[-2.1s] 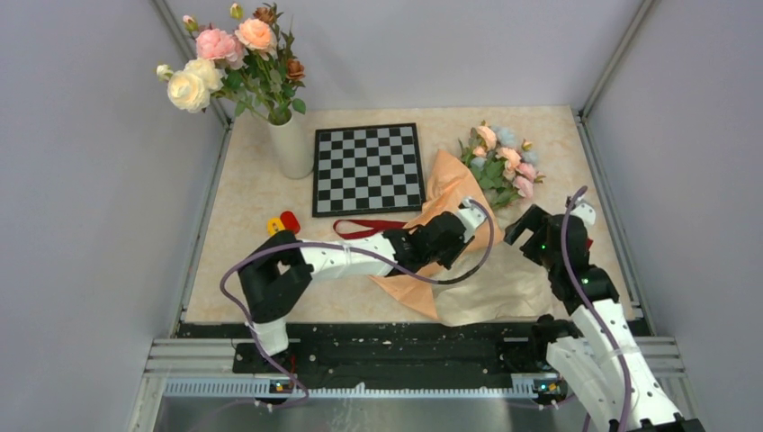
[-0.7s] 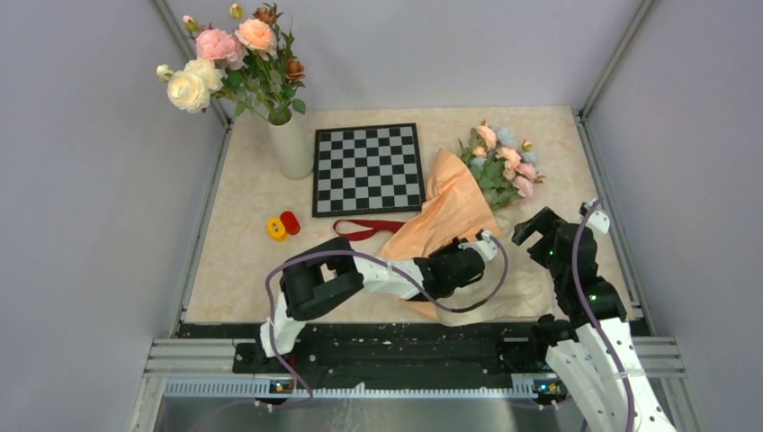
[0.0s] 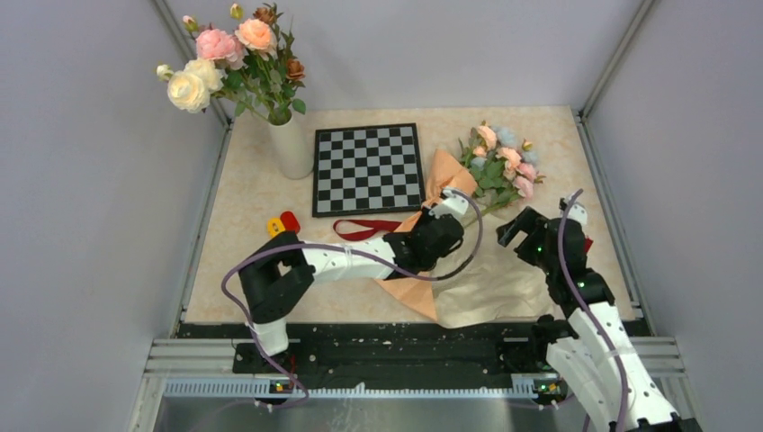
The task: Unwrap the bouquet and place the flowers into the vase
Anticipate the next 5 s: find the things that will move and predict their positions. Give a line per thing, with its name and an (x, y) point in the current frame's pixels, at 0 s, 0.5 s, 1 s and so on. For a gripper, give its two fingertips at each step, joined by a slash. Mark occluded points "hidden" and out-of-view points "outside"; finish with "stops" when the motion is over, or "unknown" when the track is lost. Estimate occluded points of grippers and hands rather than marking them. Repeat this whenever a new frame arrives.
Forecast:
peach and beige wrapping paper: (463, 255) (451, 247) (447, 244) (442, 243) (437, 241) stops
robot's left gripper: (428, 219)/(428, 219) (392, 200)/(392, 200) (377, 196)/(377, 196) (357, 208)/(357, 208) (350, 213)/(350, 213) (342, 217)/(342, 217) (341, 211)/(341, 211) (339, 210)/(340, 210) (325, 201)/(356, 202) (334, 210)/(368, 215) (328, 196)/(359, 200)
robot's right gripper: (500, 229)/(527, 245) (481, 244)/(506, 258) (484, 252)/(508, 268) (488, 251)/(512, 267) (489, 250)/(514, 266) (489, 249)/(514, 266) (489, 245)/(512, 263) (487, 241)/(509, 259) (472, 226)/(497, 232) (441, 240)/(459, 238) (414, 248)/(427, 245)

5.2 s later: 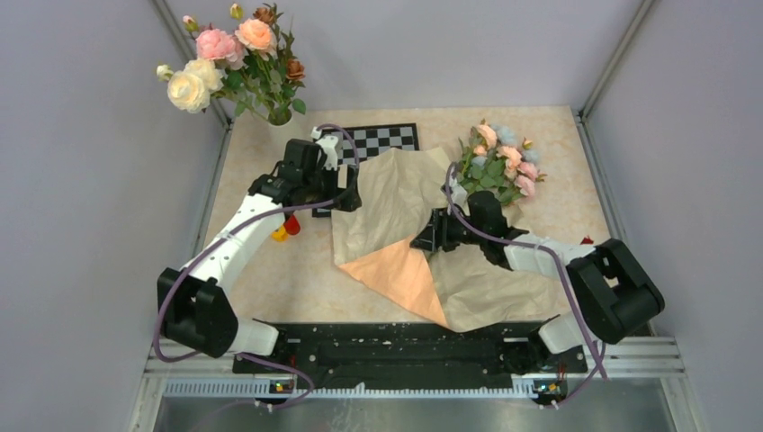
robot's right gripper: (410, 244)/(419, 242) (409, 250)/(410, 250) (398, 268)/(398, 268) (389, 308)/(389, 308) (371, 325)/(376, 318) (370, 305)/(386, 285) (392, 284)/(411, 272) (408, 268)/(429, 260) (394, 284)/(410, 275) (367, 310)/(377, 301) (365, 330)/(373, 320)

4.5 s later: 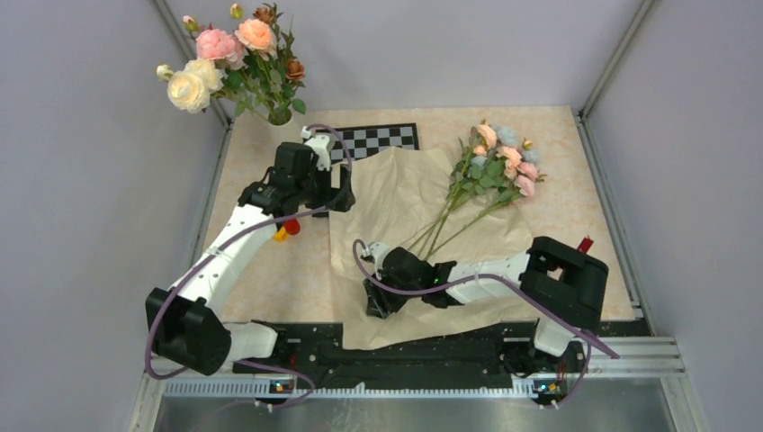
peach rose stem with two blooms: (467, 177) (467, 177) (467, 177) (467, 177) (467, 177) (467, 177) (467, 177) (467, 177) (467, 177) (460, 172) (456, 165)
robot's left gripper: (321, 196)/(353, 200) (321, 196)/(353, 200) (321, 196)/(353, 200) (316, 195)/(349, 199) (305, 189)/(340, 191) (300, 188)/(335, 191) stops
robot's right gripper: (367, 312)/(375, 303) (365, 331)/(373, 320) (367, 331)/(375, 320) (368, 299)/(385, 281) (427, 218)/(450, 215) (443, 201)/(461, 204) (441, 198)/(454, 202) (439, 197)/(450, 201) (440, 198)/(449, 202) (441, 202)/(444, 203) (441, 194)/(442, 195)

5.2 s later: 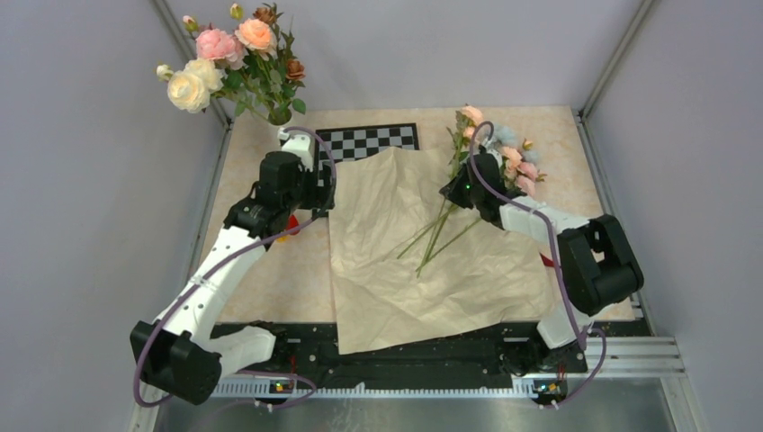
peach rose stem with two blooms: (457, 160) (440, 136) (421, 124) (397, 129) (373, 135) (368, 140) (366, 141) (353, 128) (317, 81) (295, 44) (262, 23)
robot's left gripper: (296, 187)/(332, 190) (308, 185)/(342, 191) (367, 164)/(387, 176) (374, 165)/(387, 170) (379, 163)/(382, 164) (382, 167)/(384, 167) (378, 170)/(381, 170) (361, 162)/(364, 163) (320, 122)/(324, 124) (292, 77)/(298, 79) (258, 39)/(264, 41)
robot's right gripper: (442, 191)/(444, 192) (445, 176)/(446, 176) (395, 185)/(396, 184) (377, 199)/(377, 198) (375, 203)/(376, 202) (377, 205)/(378, 204) (383, 207)/(391, 197) (403, 206)/(425, 187) (446, 200)/(473, 190) (455, 205)/(483, 198) (465, 204)/(496, 197)

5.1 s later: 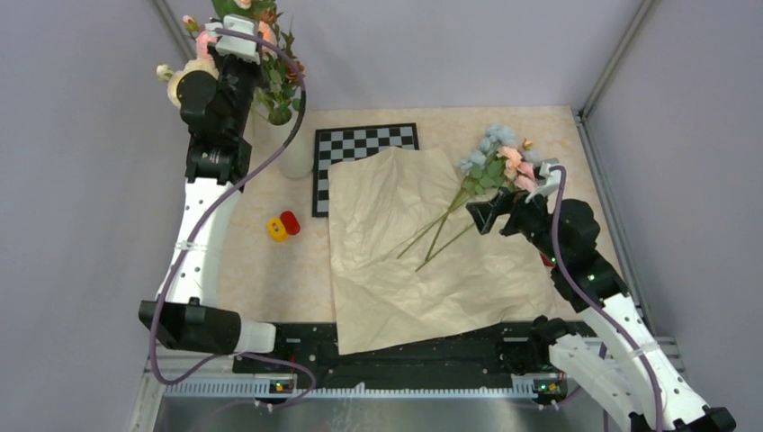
peach rose stem with two blooms: (253, 17) (253, 15) (258, 24) (271, 39) (283, 54) (289, 63) stops
robot's left gripper: (252, 32)/(258, 33) (257, 21)/(262, 22) (261, 25)/(266, 26) (276, 58)/(280, 58) (286, 81)/(289, 82) (287, 86)/(291, 86) (285, 97)/(300, 98) (281, 105)/(310, 107) (278, 103)/(311, 103) (283, 157)/(313, 153) (284, 171)/(315, 168)
robot's right gripper: (469, 203)/(501, 196) (468, 205)/(499, 200) (466, 205)/(497, 202) (464, 204)/(495, 200) (465, 205)/(495, 201) (465, 206)/(495, 202) (466, 206)/(496, 202) (465, 209)/(495, 204) (476, 207)/(507, 209) (472, 210)/(502, 218) (474, 208)/(496, 221)

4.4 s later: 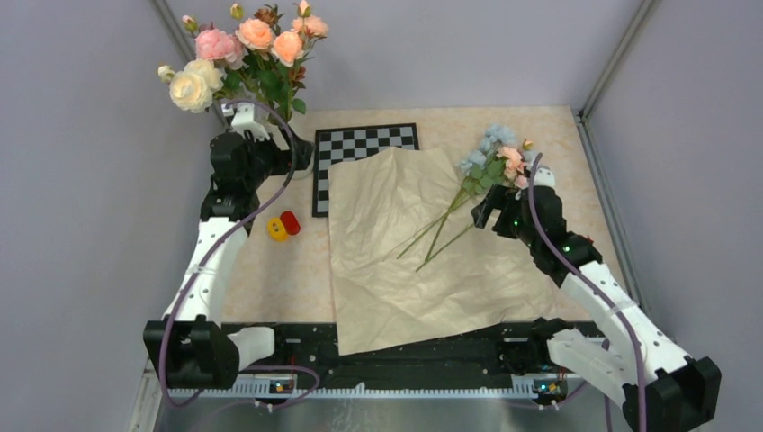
pink rose stem: (503, 198) (503, 198) (503, 198) (504, 198) (505, 198) (516, 196) (498, 174) (444, 160) (399, 149) (382, 150) (380, 150)
robot's left gripper: (281, 148)/(312, 144) (283, 170)/(314, 167) (288, 173)/(320, 171) (287, 173)/(320, 172) (286, 173)/(319, 172) (287, 174)/(319, 173) (321, 183)/(350, 187) (378, 177)/(396, 181) (395, 178)/(407, 177) (402, 177)/(408, 176) (403, 174)/(405, 174)
robot's right gripper: (474, 210)/(505, 217) (472, 207)/(496, 219) (476, 209)/(493, 220) (477, 209)/(487, 217) (485, 212)/(488, 215) (504, 209)/(506, 211) (520, 195)/(522, 197) (454, 188)/(457, 188) (413, 181)/(415, 180) (403, 184)/(404, 183) (398, 187)/(400, 186)

